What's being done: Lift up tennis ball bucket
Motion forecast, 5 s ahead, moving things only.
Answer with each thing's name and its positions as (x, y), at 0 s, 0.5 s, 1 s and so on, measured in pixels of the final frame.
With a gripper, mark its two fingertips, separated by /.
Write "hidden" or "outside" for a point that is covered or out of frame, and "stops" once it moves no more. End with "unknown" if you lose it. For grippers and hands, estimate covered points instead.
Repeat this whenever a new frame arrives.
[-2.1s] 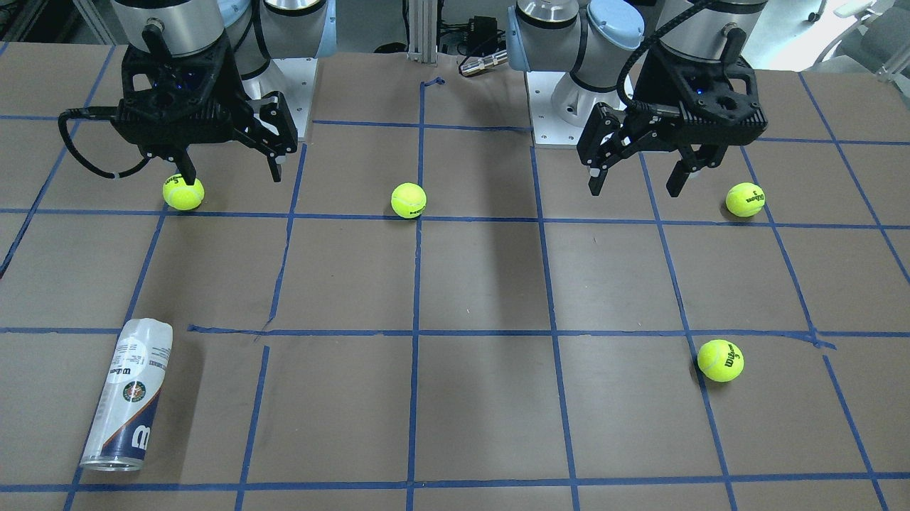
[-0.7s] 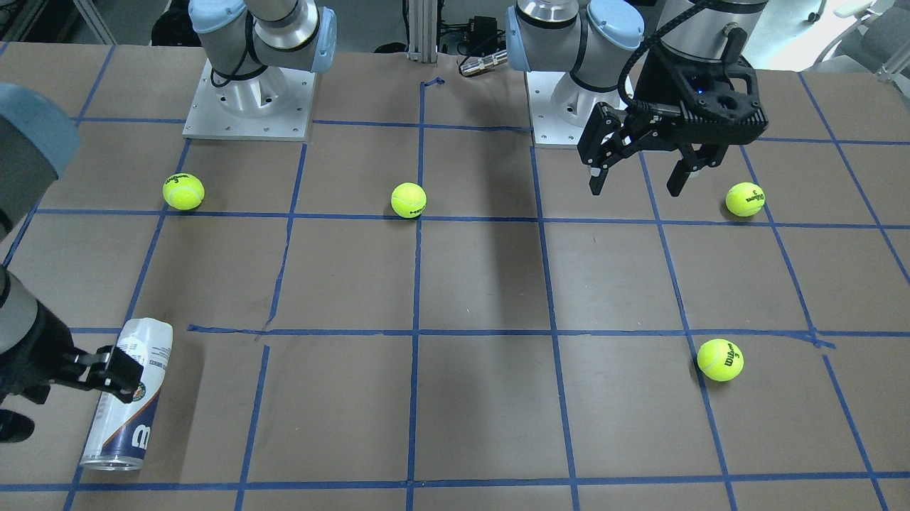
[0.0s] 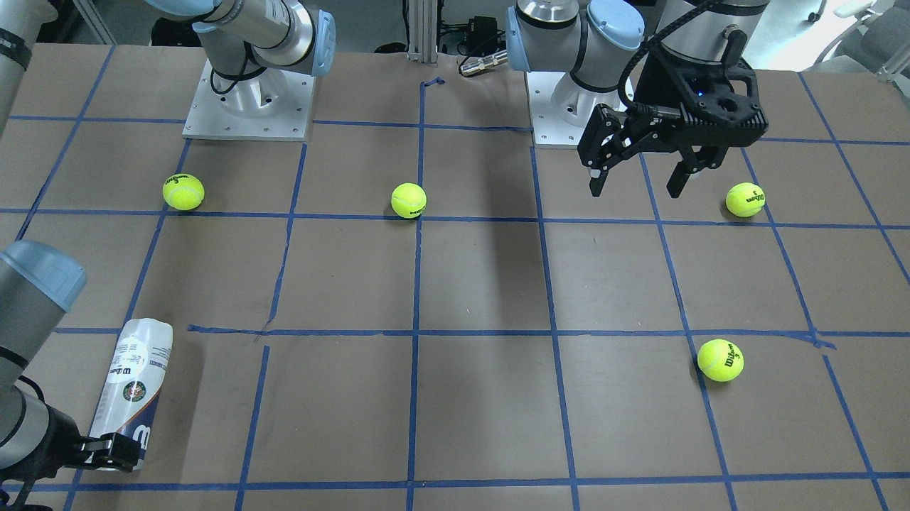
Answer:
clear tennis ball can with white and blue label: (128, 395) (129, 393) (129, 392) (149, 388) (188, 380) (228, 372) (308, 348) (373, 330) (403, 325) (416, 321) (426, 320)
robot's right gripper: (128, 465)/(57, 470) (143, 457)/(77, 464) (146, 447)/(84, 453) (143, 444)/(91, 448) (142, 442)/(92, 448) (254, 419)/(203, 436) (353, 377)/(310, 406) (439, 339)/(415, 374) (455, 326)/(442, 362) (471, 311)/(465, 347) (482, 300)/(484, 335)

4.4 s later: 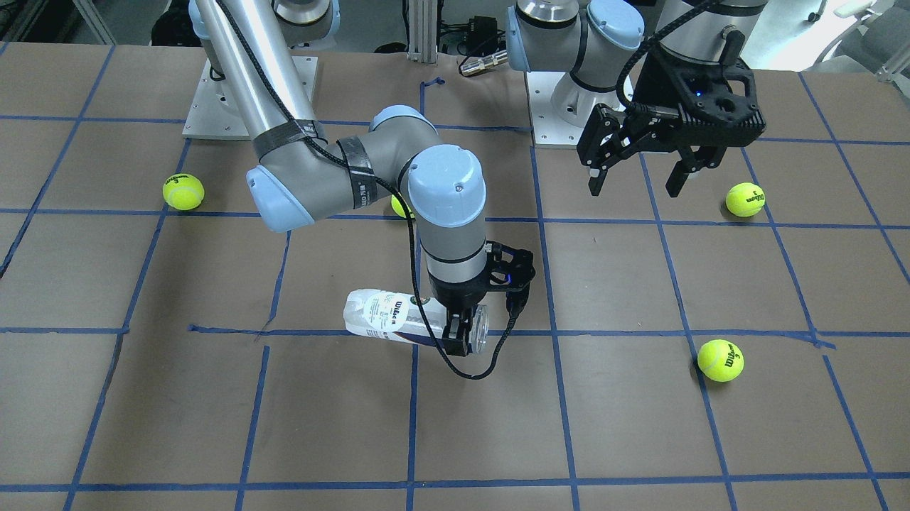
clear tennis ball can with white and blue label: (415, 321) (425, 320) (434, 319) (442, 321) (450, 322) stops
robot's left gripper: (666, 194)/(596, 193) (666, 194)/(596, 193) (666, 194)/(595, 194) (666, 194)/(596, 194) (666, 194)/(596, 193) (667, 194)/(596, 193) (667, 193)/(596, 192) (657, 202)/(587, 201) (612, 236)/(548, 232) (554, 272)/(501, 262) (535, 290)/(494, 281)
robot's right gripper: (470, 313)/(462, 349) (481, 301)/(482, 336) (485, 300)/(489, 335) (501, 294)/(501, 341) (473, 311)/(465, 362) (392, 337)/(363, 394) (297, 351)/(243, 407) (262, 310)/(184, 348) (235, 218)/(148, 237) (217, 143)/(126, 154) (204, 139)/(110, 145)

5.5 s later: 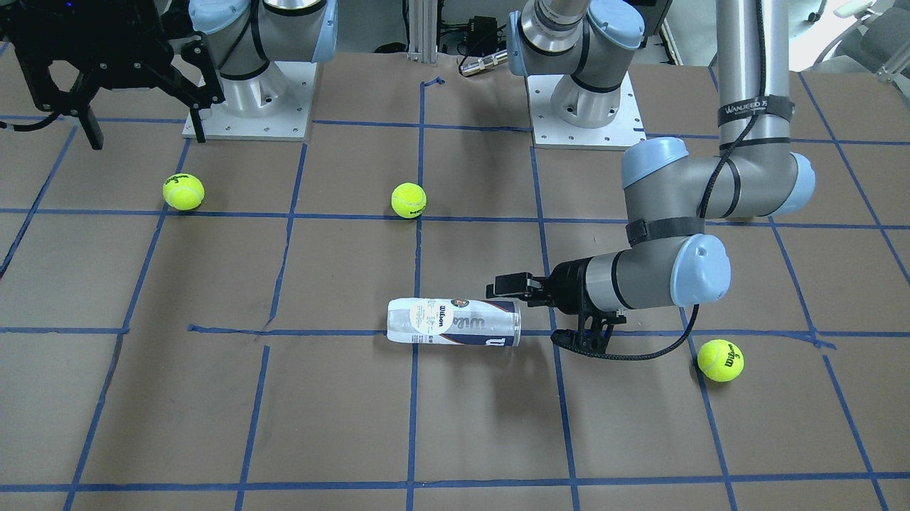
clear tennis ball can with white and blue label: (454, 322) (452, 322) (448, 322) (440, 322) (452, 320) (472, 317) (477, 338) (482, 359) (486, 370) (492, 375) (499, 378)
robot's left gripper: (526, 299)/(488, 292) (520, 308)/(485, 302) (499, 313)/(482, 309) (491, 308)/(482, 308) (473, 293)/(471, 292) (474, 279)/(471, 279) (475, 309)/(472, 309) (459, 324)/(455, 324) (464, 339)/(461, 338) (464, 349)/(458, 348) (484, 342)/(426, 332)
robot's right gripper: (199, 140)/(105, 146) (178, 146)/(82, 150) (149, 153)/(52, 155) (149, 150)/(52, 152) (150, 155)/(54, 156) stops

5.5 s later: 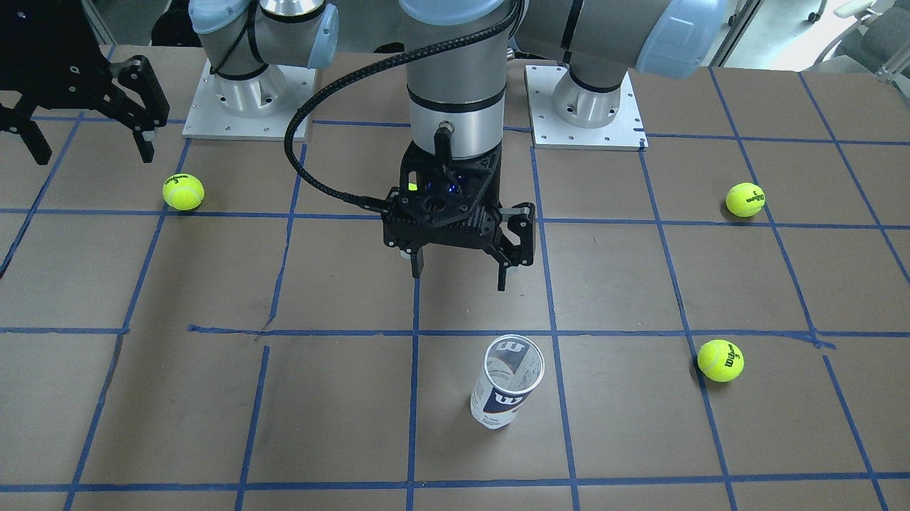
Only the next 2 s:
robot's left gripper: (500, 286)/(423, 275) (560, 237)/(480, 231) (611, 201)/(532, 196) (634, 184)/(556, 180) (636, 181)/(559, 177)

